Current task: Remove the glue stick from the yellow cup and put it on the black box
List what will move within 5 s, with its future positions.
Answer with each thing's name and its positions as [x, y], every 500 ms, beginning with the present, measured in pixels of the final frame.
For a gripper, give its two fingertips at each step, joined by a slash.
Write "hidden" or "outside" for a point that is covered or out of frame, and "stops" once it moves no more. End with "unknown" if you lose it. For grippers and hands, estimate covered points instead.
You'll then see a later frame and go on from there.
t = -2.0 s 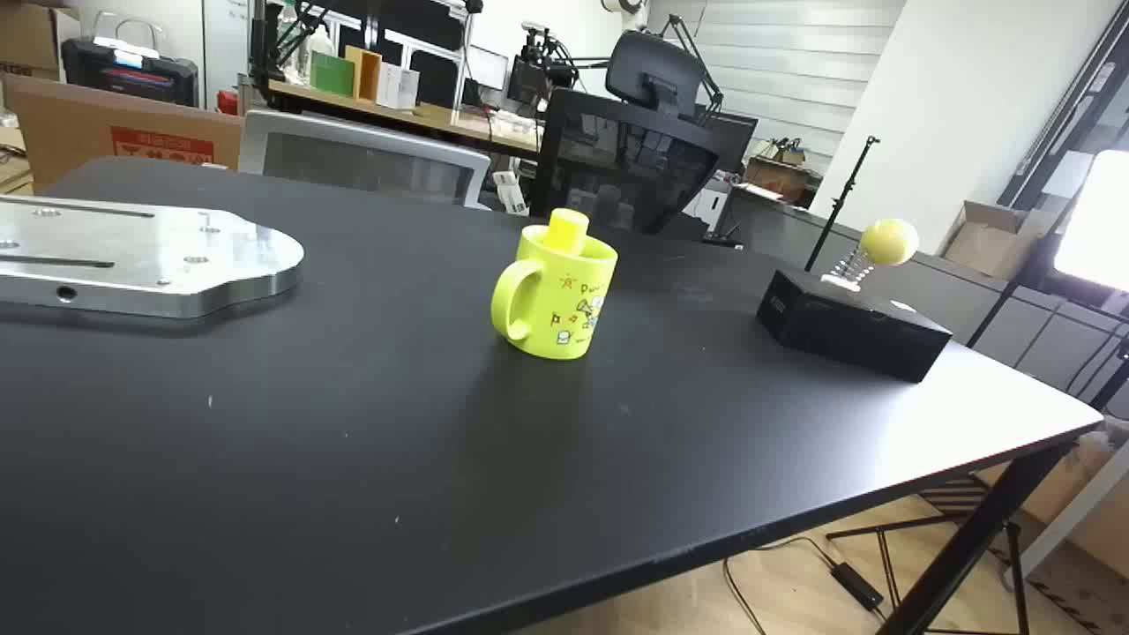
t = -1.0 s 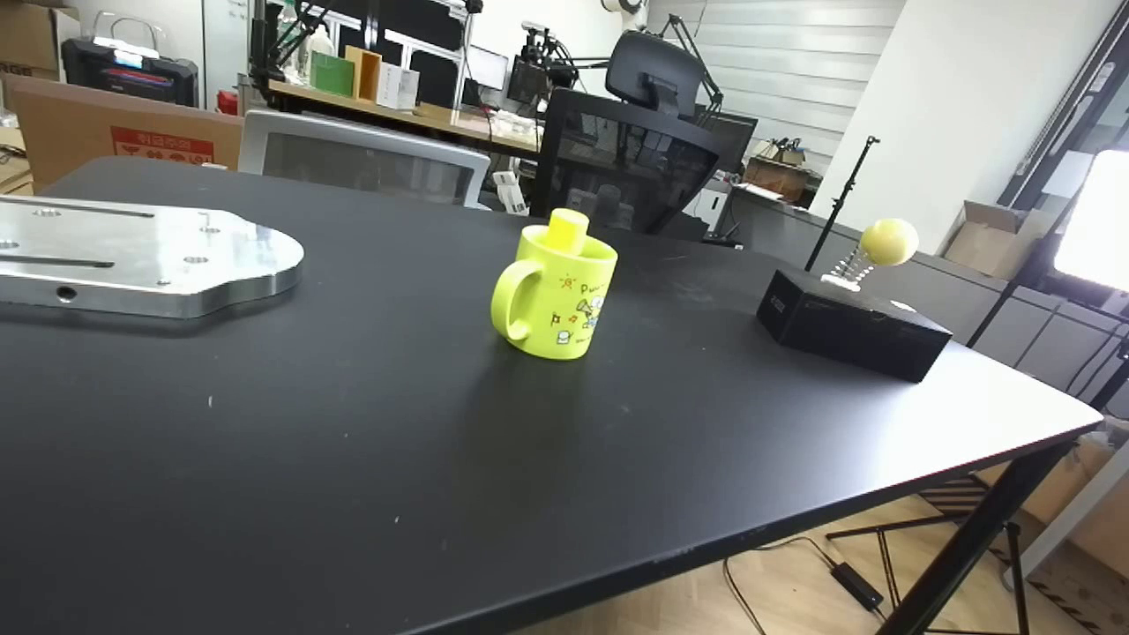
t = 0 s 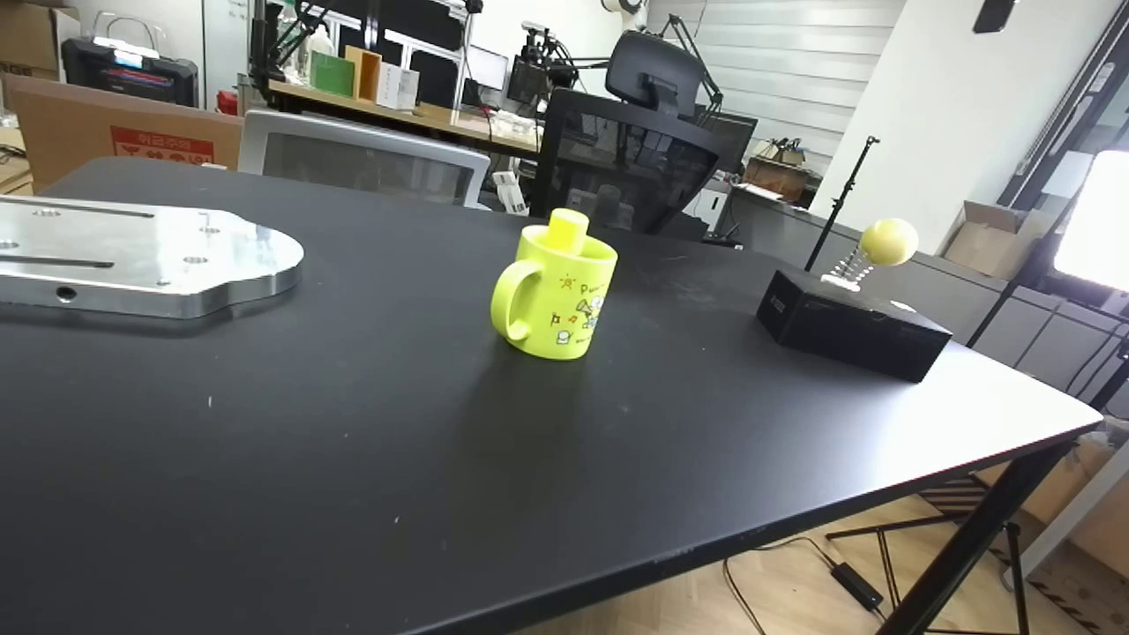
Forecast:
gripper: [980, 31]/outside [880, 49]/[847, 12] [787, 30]/outside [744, 22]/outside [745, 24]/outside [745, 24]/outside [723, 33]/outside [638, 104]/[605, 95] [593, 171]/[556, 177] [580, 214]/[549, 225] [567, 235]/[553, 241]

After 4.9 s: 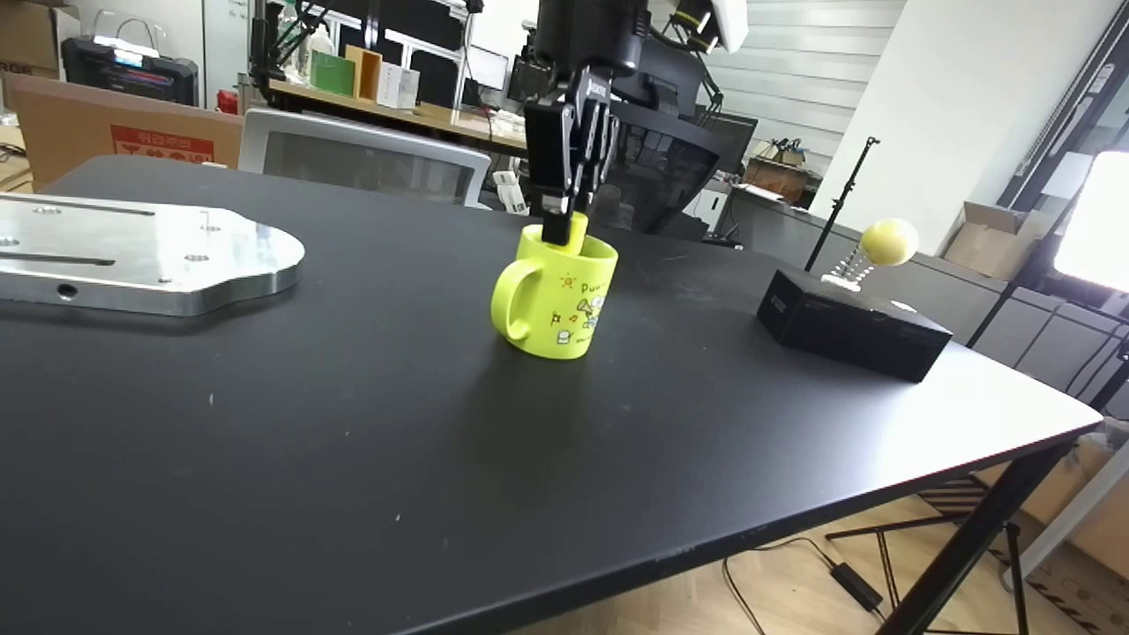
green and yellow glue stick: [558, 277] [585, 208] [642, 153] [713, 144] [774, 177] [787, 192] [792, 198] [807, 215] [822, 231] [824, 236] [825, 240]
gripper: [567, 236]/[552, 242] [593, 180]/[580, 182] [635, 74]/[624, 71] [728, 113]/[719, 112] [786, 147]/[776, 146] [804, 165]/[792, 163] [802, 168]/[790, 165] [828, 178]/[816, 175] [841, 206]/[828, 203] [843, 218]/[828, 216] [851, 220]/[828, 216]

